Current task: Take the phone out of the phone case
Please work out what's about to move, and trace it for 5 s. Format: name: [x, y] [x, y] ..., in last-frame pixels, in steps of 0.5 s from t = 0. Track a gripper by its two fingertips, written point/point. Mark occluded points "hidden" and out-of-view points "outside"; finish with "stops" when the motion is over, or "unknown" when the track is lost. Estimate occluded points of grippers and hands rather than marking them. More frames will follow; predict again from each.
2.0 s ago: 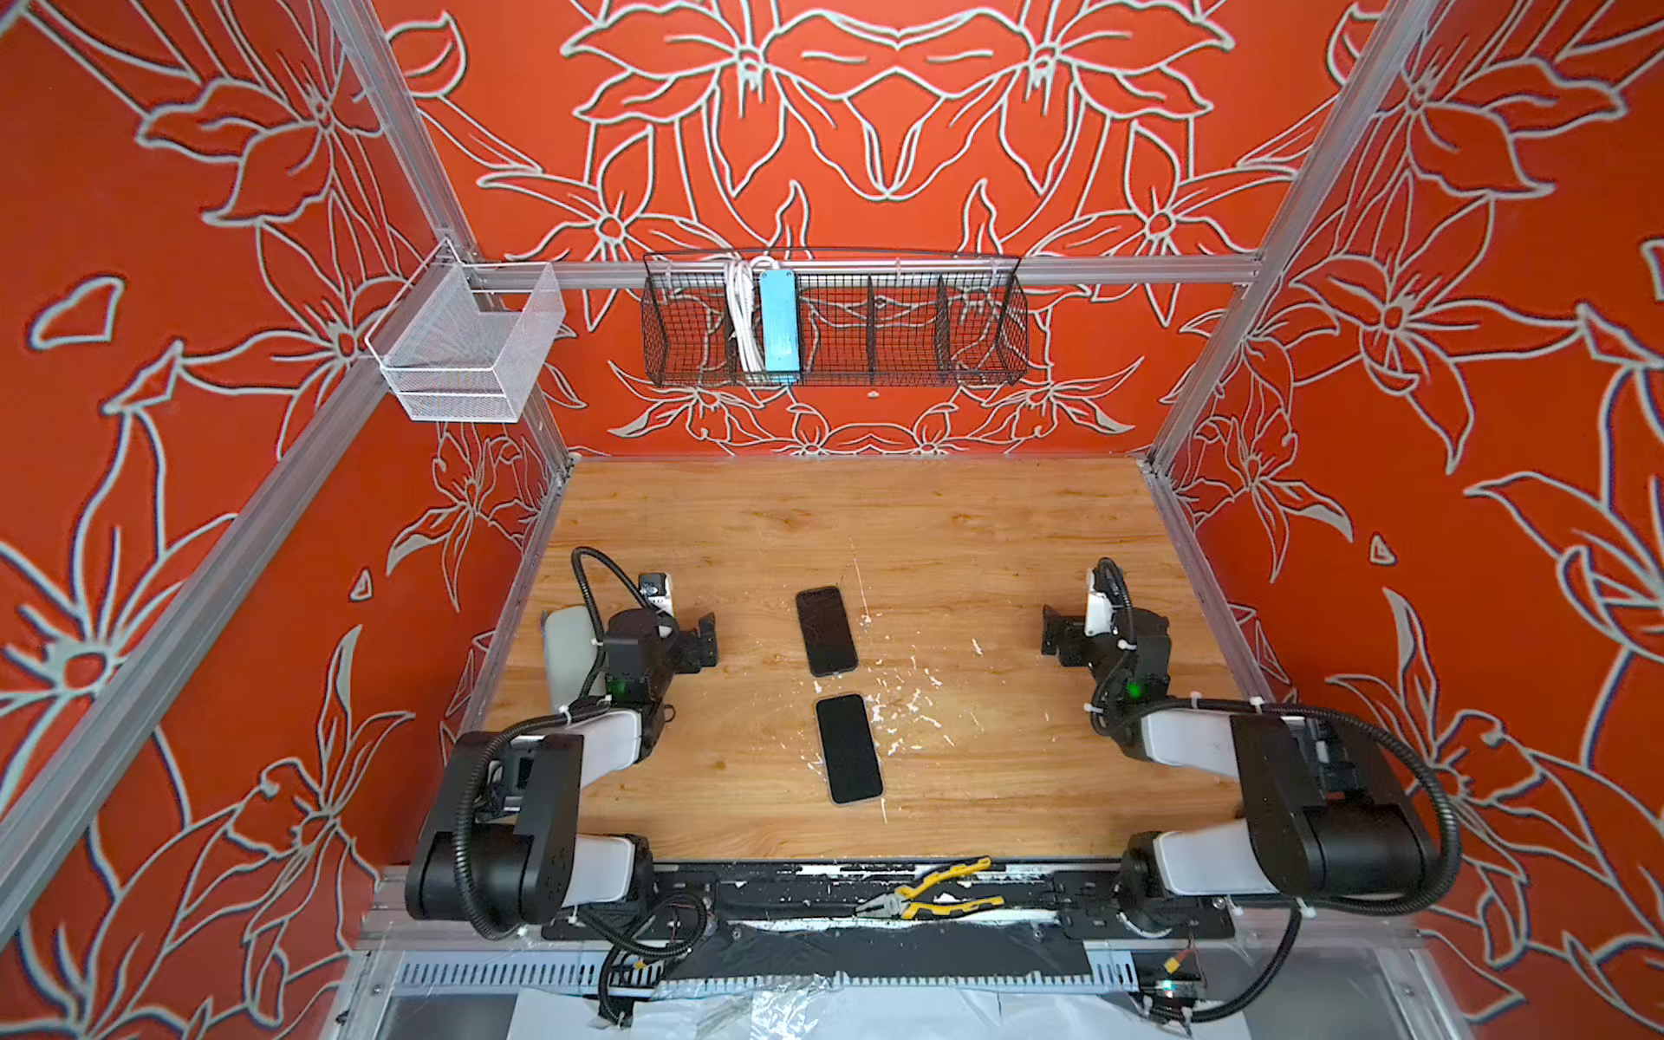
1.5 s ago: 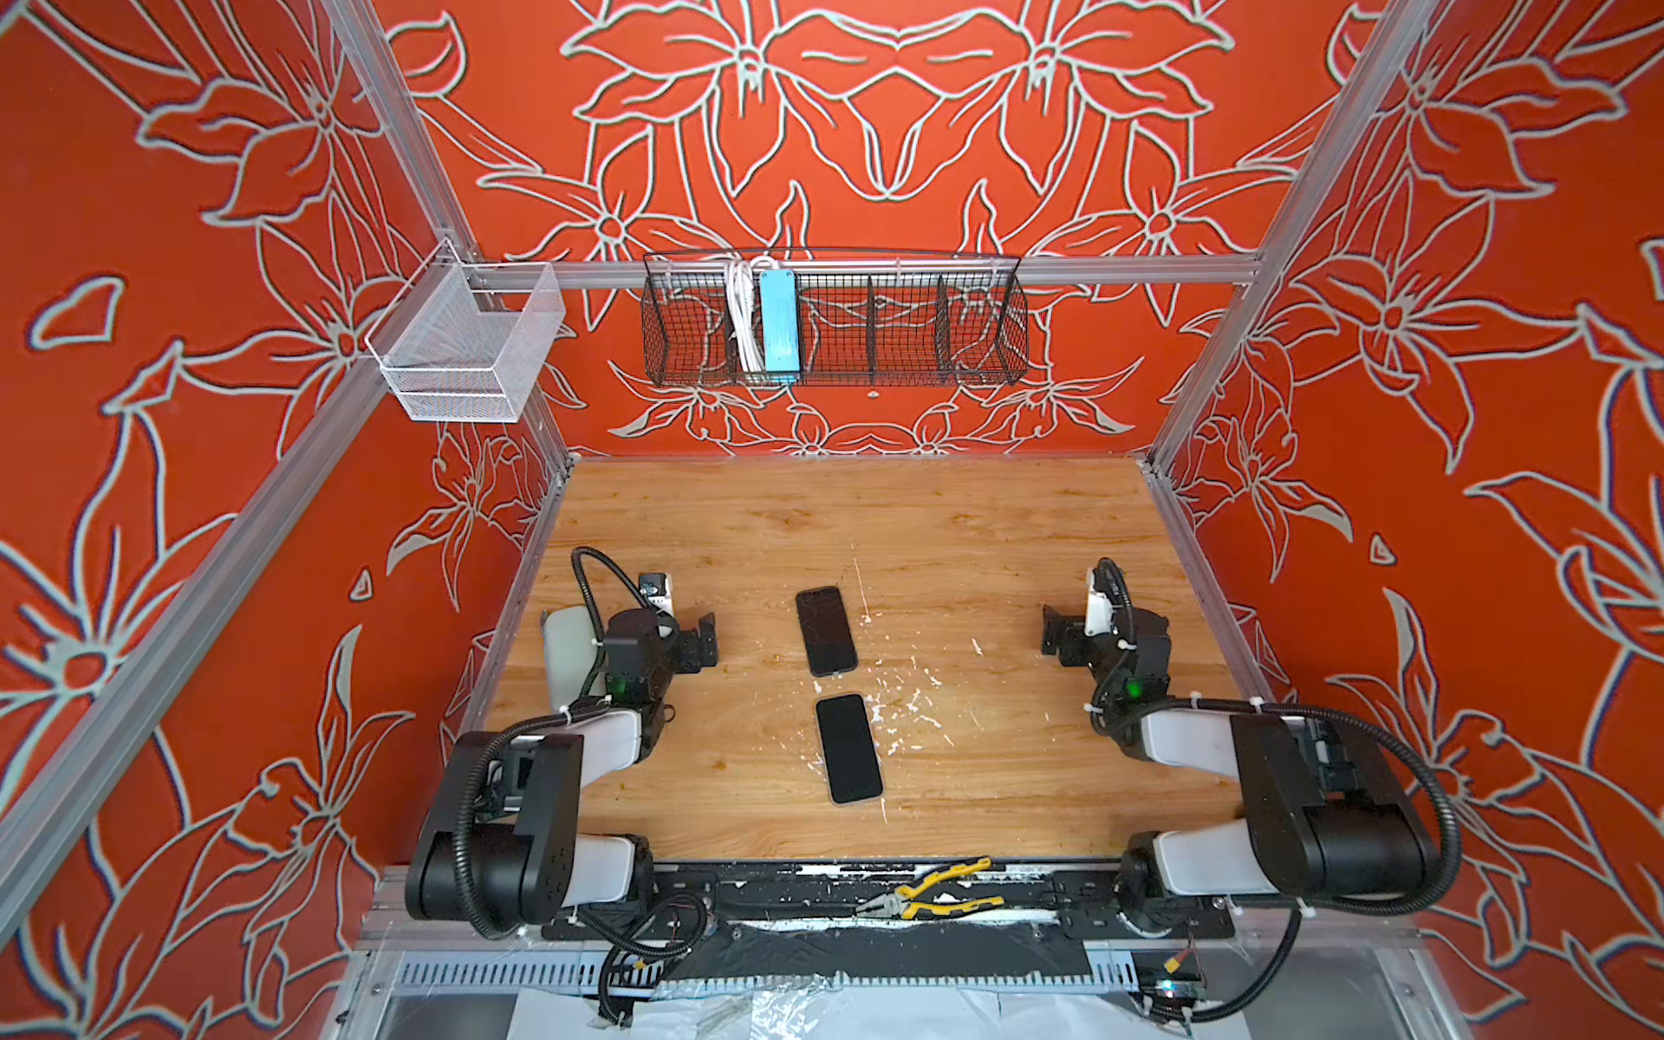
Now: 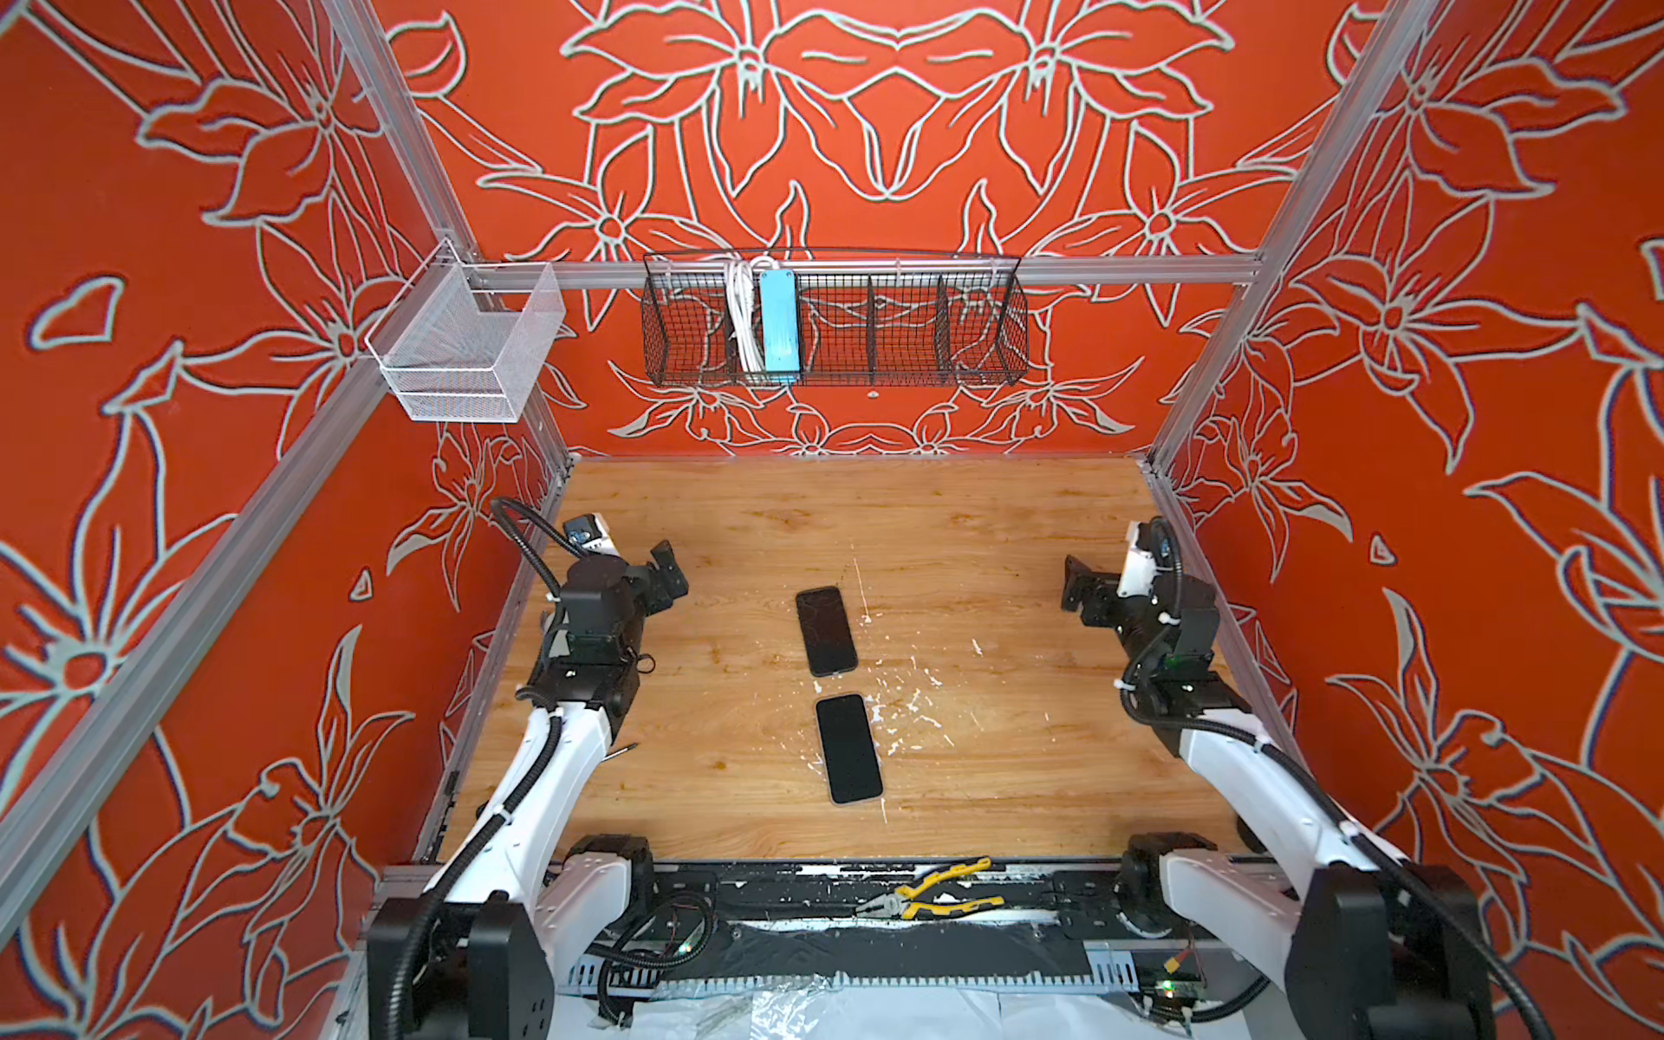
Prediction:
robot's left gripper: [602, 567]/[666, 543] [606, 502]/[671, 478] [659, 552]/[715, 526] [667, 561]/[721, 532] [666, 563]/[720, 533] [659, 564]/[714, 534] stops
robot's right gripper: [1071, 555]/[1135, 559] [1046, 552]/[1100, 562] [961, 588]/[1018, 589] [908, 644]/[971, 636] [867, 681]/[930, 669] [847, 711]/[911, 697] [839, 719]/[904, 705] [815, 749]/[881, 732] [811, 763]/[873, 748] stops

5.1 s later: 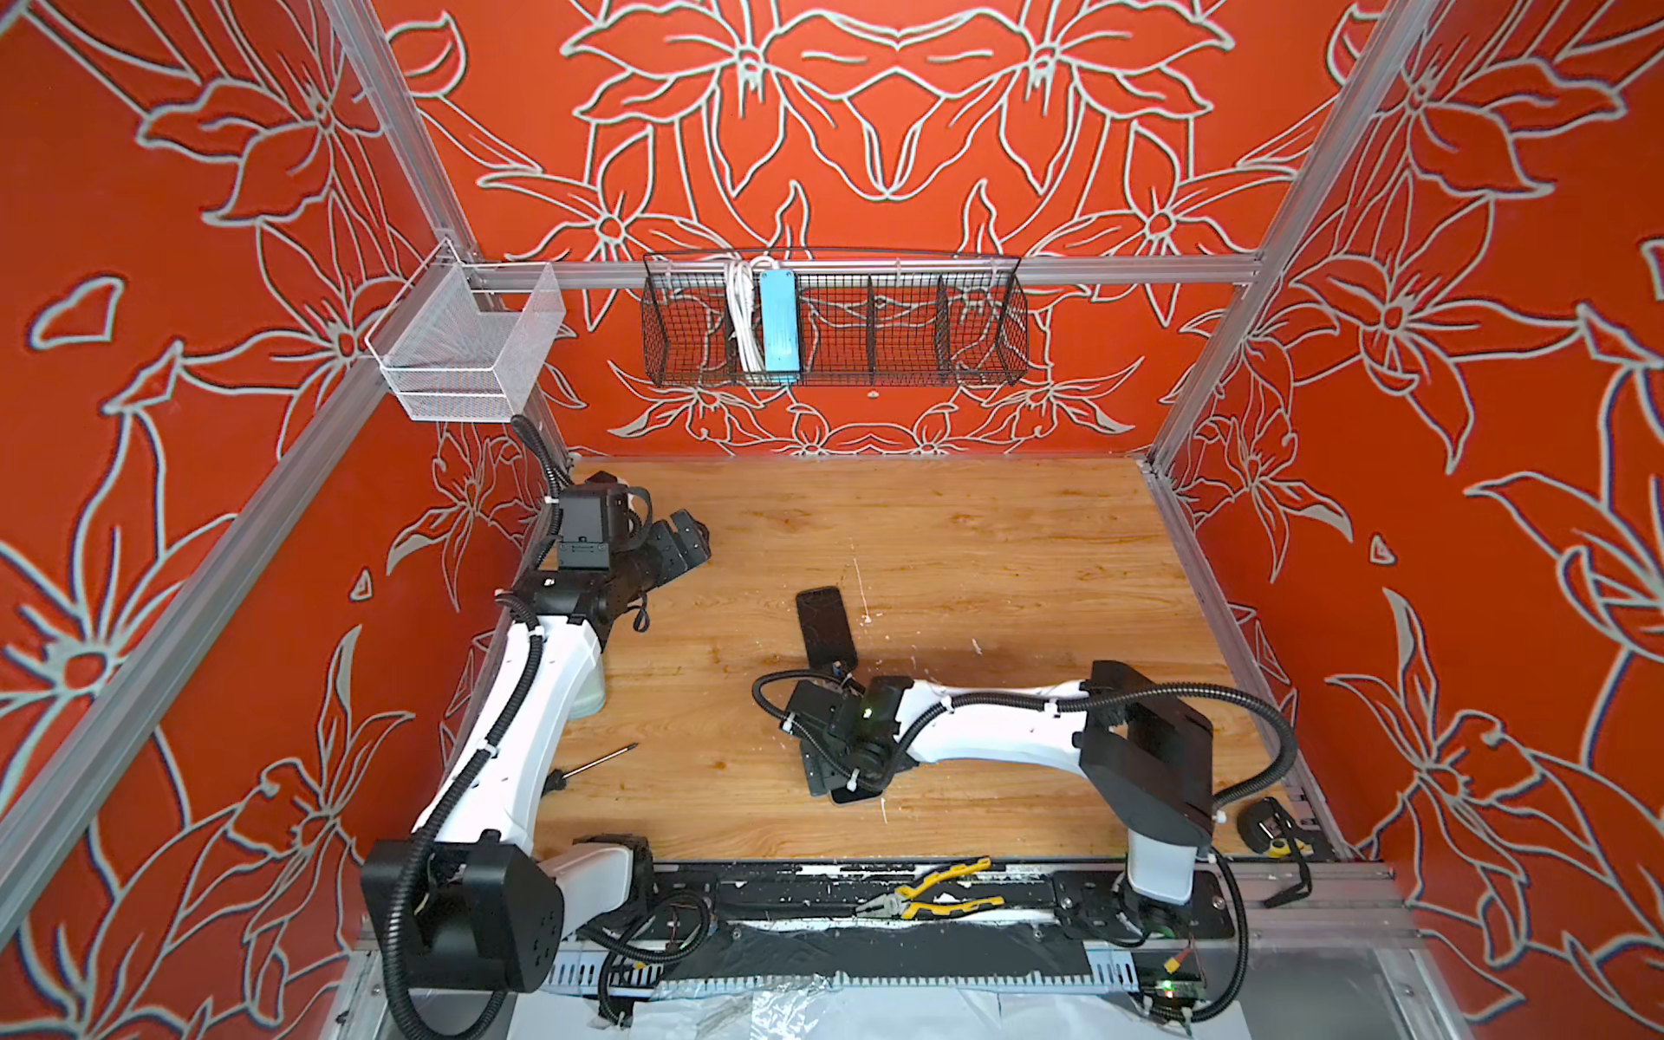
black phone in a pale case: [848, 746] [848, 746] [848, 746] [850, 746] [852, 744] [854, 735] [853, 719] [853, 706] [852, 696] [847, 685] [845, 681]
robot's left gripper: [649, 563]/[704, 531] [649, 563]/[705, 532] [649, 563]/[705, 532] [649, 563]/[705, 531] [649, 563]/[705, 531] [678, 615]/[724, 574] [718, 644]/[753, 597] [762, 659]/[795, 617] [787, 665]/[815, 631] [807, 667]/[829, 645] [819, 658]/[832, 645]
robot's right gripper: [810, 765]/[868, 753] [815, 768]/[870, 757] [816, 767]/[869, 758] [820, 765]/[867, 757] [825, 760]/[872, 753] [830, 749]/[877, 741] [826, 735]/[873, 725] [825, 718]/[871, 710] [825, 711]/[870, 703] [817, 702]/[862, 694] [817, 697]/[861, 690]

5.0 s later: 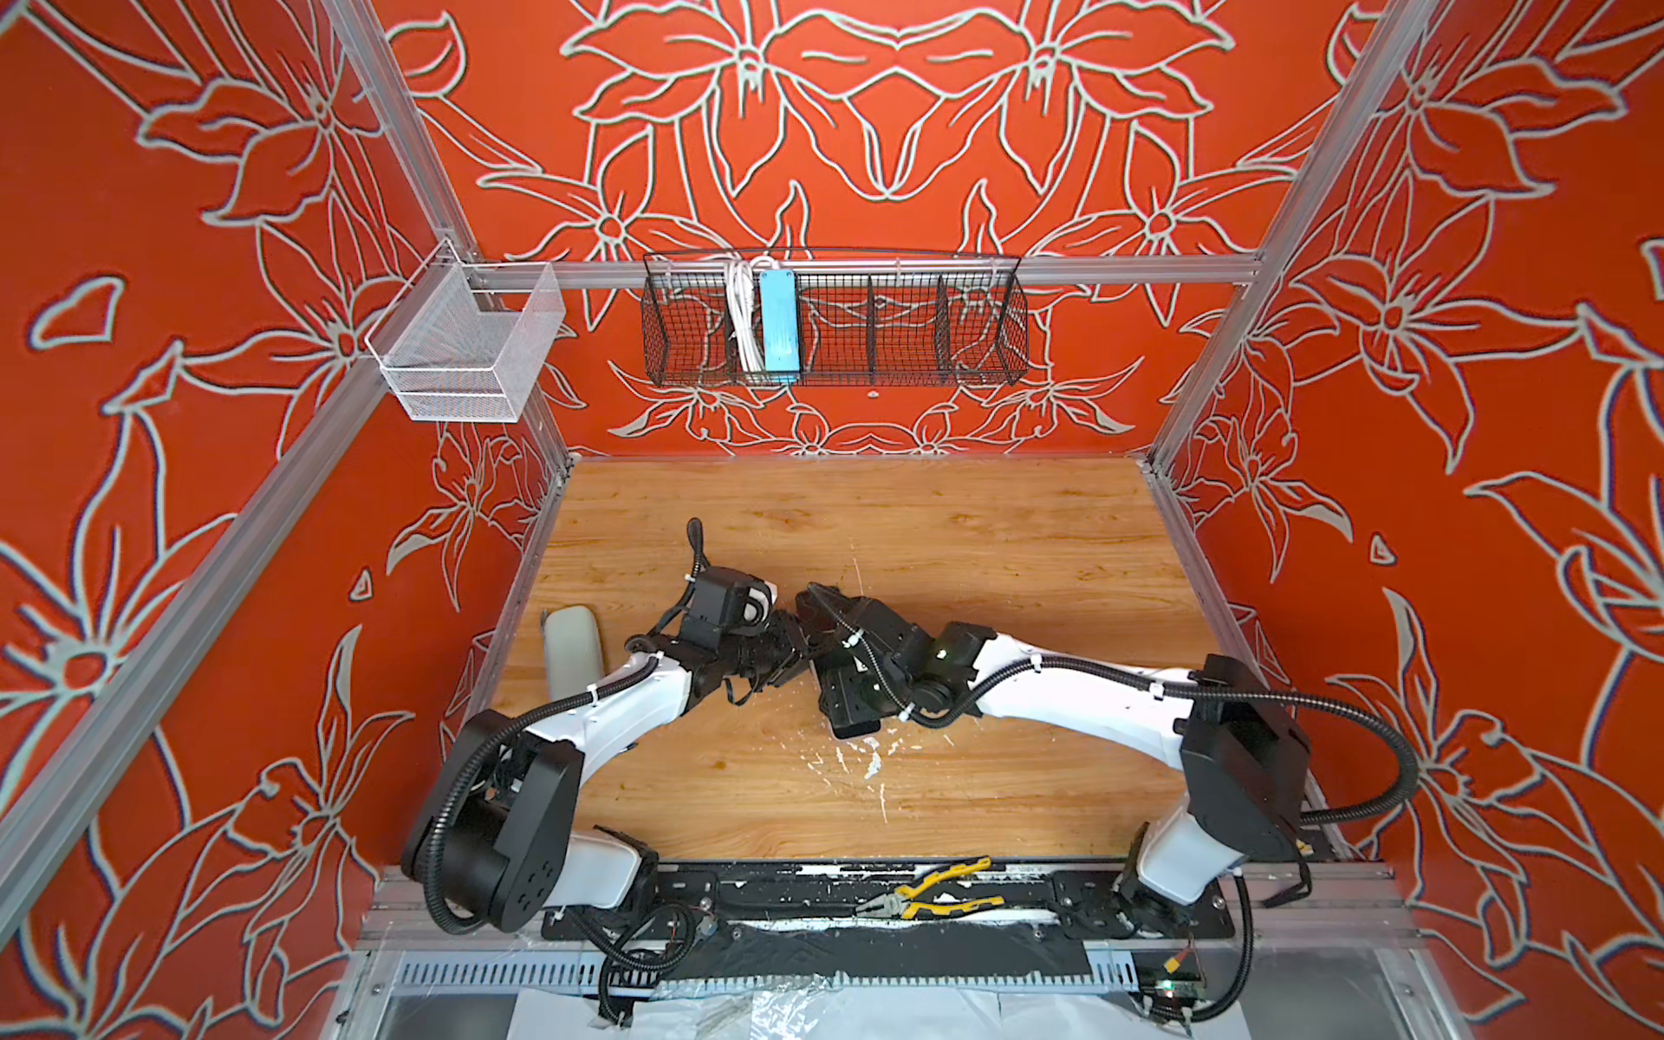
black phone in a pale case: [845, 681] [846, 677] [848, 666] [848, 653] [853, 614] [858, 572] [859, 553] [865, 543] stops
robot's left gripper: [818, 658]/[832, 644] [824, 656]/[830, 651] [829, 645]/[834, 641] [829, 623]/[832, 621] [829, 592]/[831, 590] [831, 549]/[832, 546] [829, 530]/[830, 527] stops
robot's right gripper: [817, 697]/[861, 690] [817, 695]/[861, 689] [818, 686]/[865, 682] [822, 659]/[873, 656] [919, 607]/[953, 607] [915, 609]/[941, 611] [909, 603]/[931, 606] [913, 595]/[929, 602] [884, 599]/[899, 605] [880, 587]/[890, 593] [873, 579]/[881, 583]

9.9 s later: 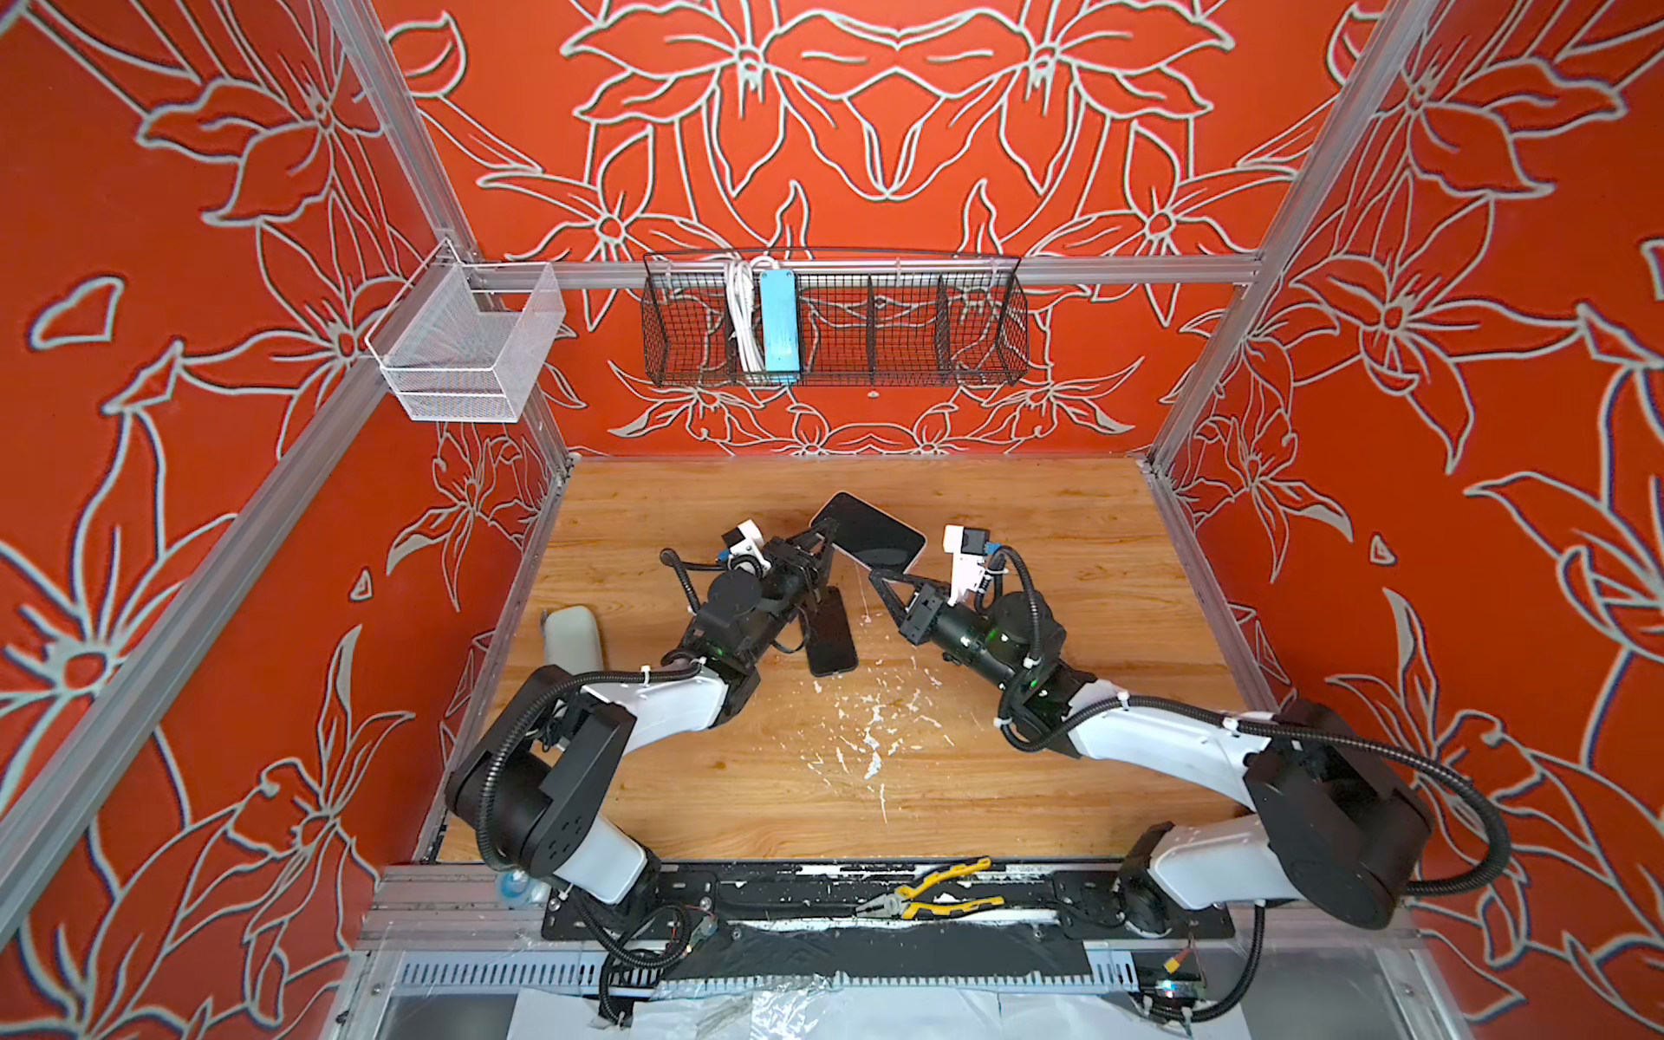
black phone in a pale case: [868, 536] [874, 541] [874, 538] [874, 523] [876, 510] [892, 533] [887, 554] [858, 554] stops
robot's right gripper: [872, 574]/[875, 574] [877, 579]/[882, 577] [875, 584]/[883, 581] [882, 613]/[890, 609] [898, 619]/[907, 615] [925, 617]/[934, 613] [941, 619]/[953, 613] [935, 598]/[957, 587] [921, 601]/[949, 574] [915, 612]/[927, 586] [881, 634]/[893, 602]

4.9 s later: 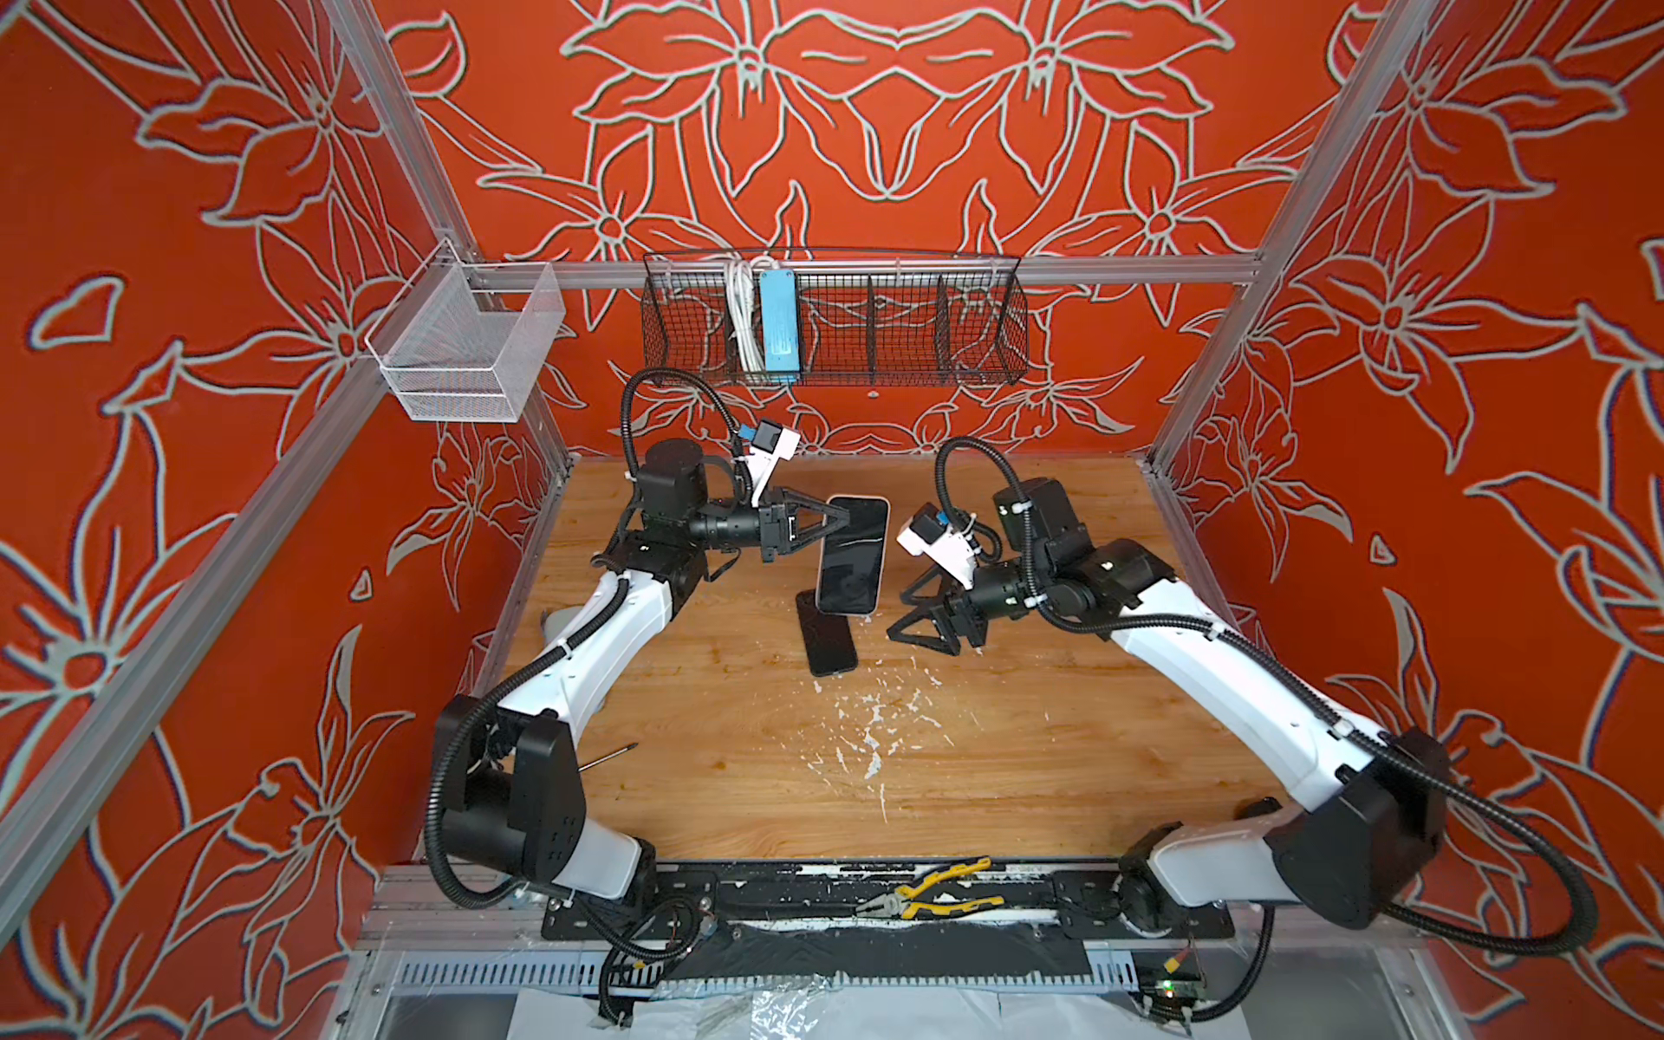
black phone in a pale case: [853, 554] [853, 566] [853, 569] [852, 571] [848, 575] [842, 580] [837, 585] [835, 582] [843, 570] [848, 540] [819, 532]
robot's left gripper: [846, 516]/[846, 518] [848, 528]/[848, 531] [849, 531]/[849, 534] [849, 531]/[849, 534] [848, 535]/[848, 537] [846, 533]/[845, 536] [845, 537]/[844, 539] [848, 533]/[847, 535] [853, 526]/[852, 528] [850, 490]/[850, 492] [808, 471]/[810, 468]
robot's right gripper: [886, 631]/[897, 599] [875, 640]/[884, 612] [867, 642]/[875, 617] [860, 638]/[866, 619] [859, 636]/[861, 628] [850, 639]/[851, 632] [833, 647]/[835, 640] [833, 638]/[834, 633] [846, 623]/[848, 617] [874, 630]/[888, 608] [890, 611]/[917, 590]

